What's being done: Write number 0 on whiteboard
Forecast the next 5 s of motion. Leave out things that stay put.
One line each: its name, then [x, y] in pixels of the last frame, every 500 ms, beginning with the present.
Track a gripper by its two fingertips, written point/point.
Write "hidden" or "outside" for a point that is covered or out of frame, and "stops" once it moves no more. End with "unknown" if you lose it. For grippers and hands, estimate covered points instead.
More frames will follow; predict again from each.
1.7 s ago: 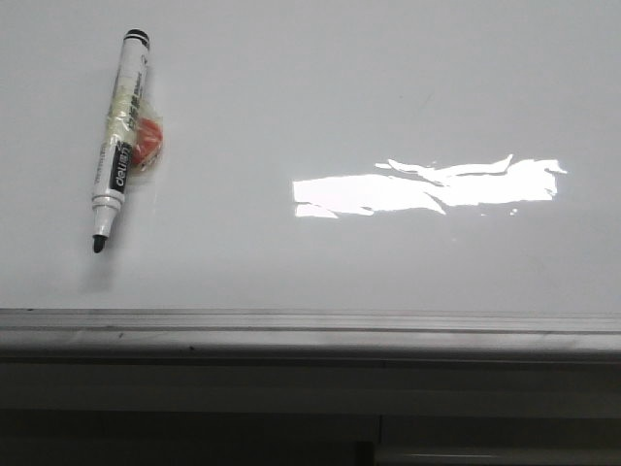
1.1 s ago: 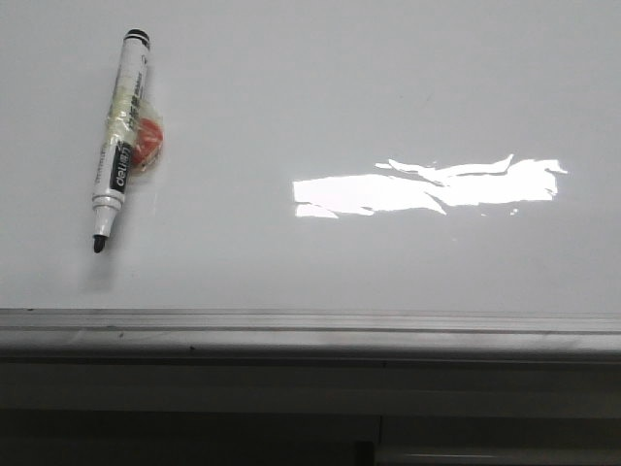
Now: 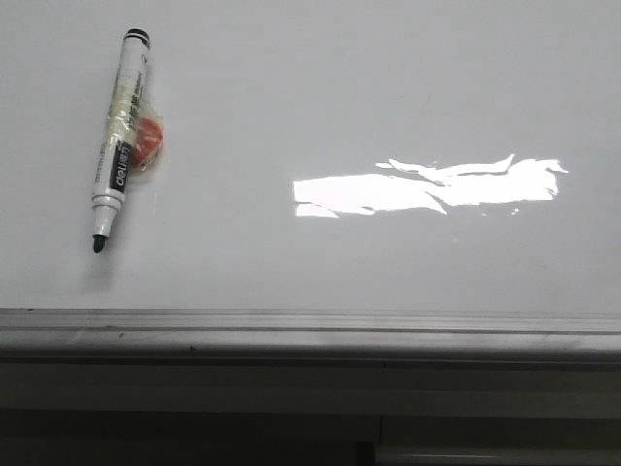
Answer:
whiteboard marker with taped red magnet: [122, 139] [122, 139] [122, 139] [122, 139] [122, 139] [123, 139] [123, 139] [125, 139] [145, 126] [187, 106] [221, 140]
left gripper: outside outside outside outside outside outside outside [175, 163]/[109, 188] [172, 196]/[125, 198] [163, 204]/[134, 178] [146, 241]/[132, 186]

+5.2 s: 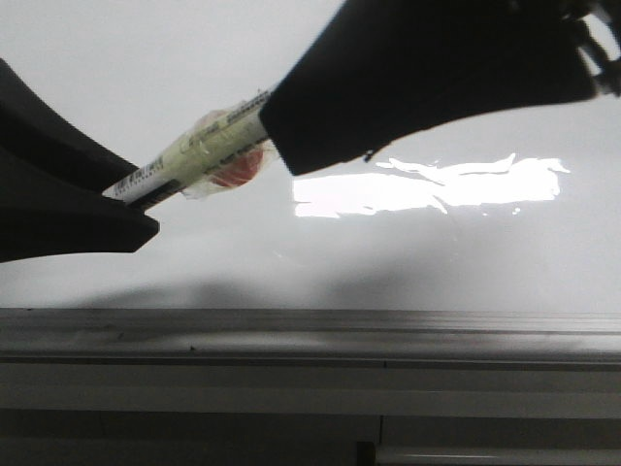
whiteboard marker with taped red magnet: [225, 138] [230, 131] [227, 140] [226, 133] [224, 126] [223, 119] [261, 107] [299, 95] [333, 78] [382, 36] [409, 54]
left gripper: [149, 237]/[136, 184] [155, 231]/[142, 179] [130, 258]/[124, 197] outside outside outside outside outside outside outside outside
right gripper: [277, 146]/[301, 141] [240, 157]/[252, 146] [238, 159]/[248, 146] [234, 150]/[245, 138] [231, 140]/[242, 129] [228, 130]/[239, 121] [269, 116]/[278, 107] [310, 101]/[318, 92] [345, 82]/[352, 73] [393, 37]/[400, 30] [426, 56]/[432, 48]

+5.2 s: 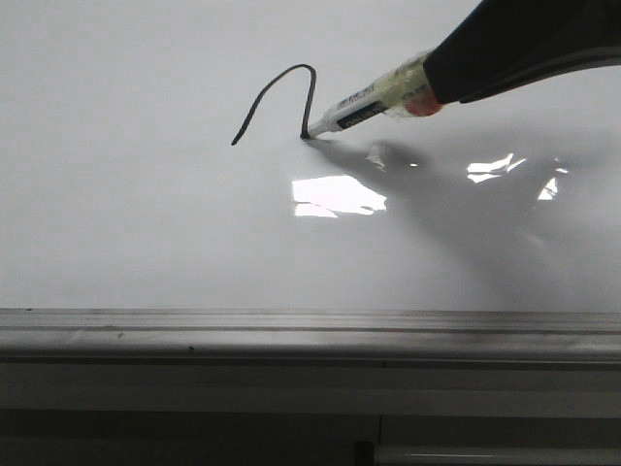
whiteboard marker with taped red magnet: [409, 82] [347, 120] [338, 94] [345, 77] [272, 52] [198, 28] [124, 4] [97, 7] [64, 14] [29, 21] [51, 57]
left gripper: outside outside outside outside outside outside [109, 61]/[80, 37] [87, 54]/[60, 32] [66, 51]/[38, 35] [44, 49]/[15, 41] [65, 82]/[32, 76]
right gripper: [432, 84]/[437, 75] [367, 124]/[373, 114] [351, 94]/[358, 85] [401, 61]/[405, 51] [335, 41]/[340, 34] [268, 20]/[275, 17] [202, 0]/[210, 0] outside outside outside outside

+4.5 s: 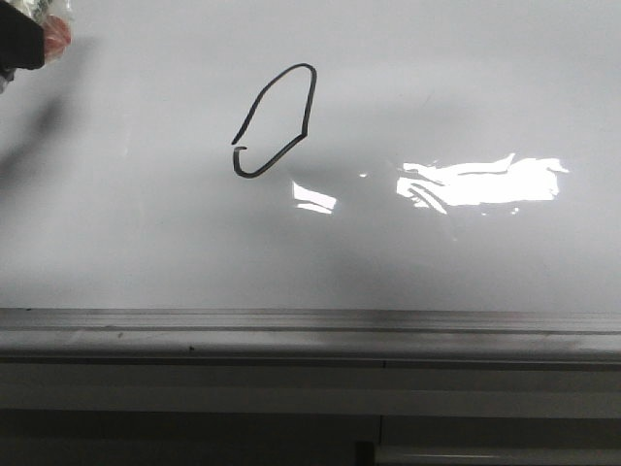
whiteboard marker with taped red magnet: [29, 21] [51, 57] [74, 93] [83, 105] [79, 108] stops
left gripper: [44, 49]/[15, 41] [65, 83]/[33, 76] [86, 116]/[50, 111] [99, 126]/[58, 124] [123, 109]/[37, 144] outside outside outside outside outside outside

